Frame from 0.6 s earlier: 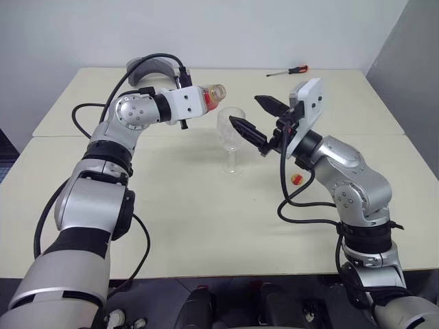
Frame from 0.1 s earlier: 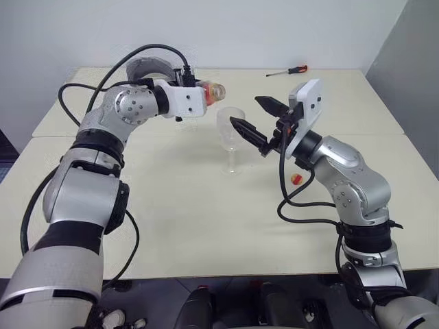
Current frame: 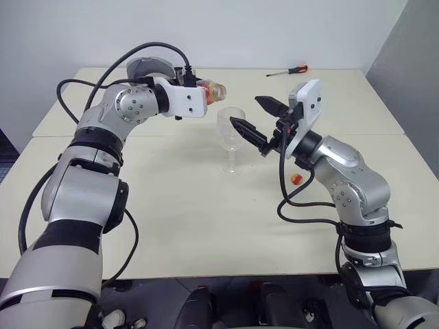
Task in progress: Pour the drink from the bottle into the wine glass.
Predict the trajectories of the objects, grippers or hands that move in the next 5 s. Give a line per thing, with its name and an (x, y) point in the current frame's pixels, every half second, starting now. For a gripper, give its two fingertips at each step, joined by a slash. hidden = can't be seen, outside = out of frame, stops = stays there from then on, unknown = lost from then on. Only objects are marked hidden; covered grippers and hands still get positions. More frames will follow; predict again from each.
plastic bottle of red drink: (192, 93) (191, 85) (189, 78) (187, 75) (185, 70) (184, 68) (184, 66) (186, 67) (189, 67) (177, 73) (153, 111)
left gripper: (191, 79)/(191, 103) (192, 72)/(188, 96) (193, 66)/(185, 89) (191, 64)/(181, 86) (188, 61)/(176, 81) (188, 59)/(174, 79) (188, 57)/(175, 77) (191, 58)/(178, 78) (189, 55)/(185, 78) (169, 63)/(185, 77) (141, 106)/(165, 106)
right gripper: (230, 118)/(255, 97) (235, 128)/(259, 107) (241, 138)/(263, 117) (241, 139)/(264, 118) (241, 140)/(264, 118) (241, 141)/(264, 119) (241, 141)/(263, 119) (241, 141)/(264, 119) (242, 141)/(264, 119) (244, 151)/(266, 128) (245, 178)/(265, 152)

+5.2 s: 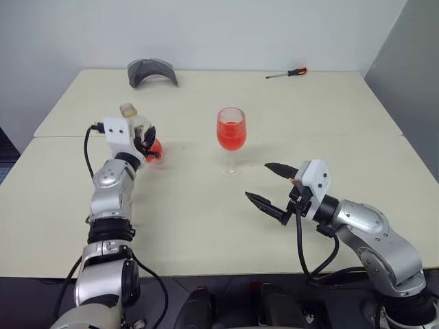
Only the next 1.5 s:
plastic bottle of red drink: (143, 134) (146, 138) (150, 142) (151, 144)
left gripper: (131, 130)/(154, 126) (131, 140)/(160, 137) (130, 150)/(167, 148) (128, 158)/(169, 157)
right gripper: (245, 192)/(264, 164) (247, 187)/(267, 161) (249, 182)/(270, 158) (254, 186)/(275, 161)

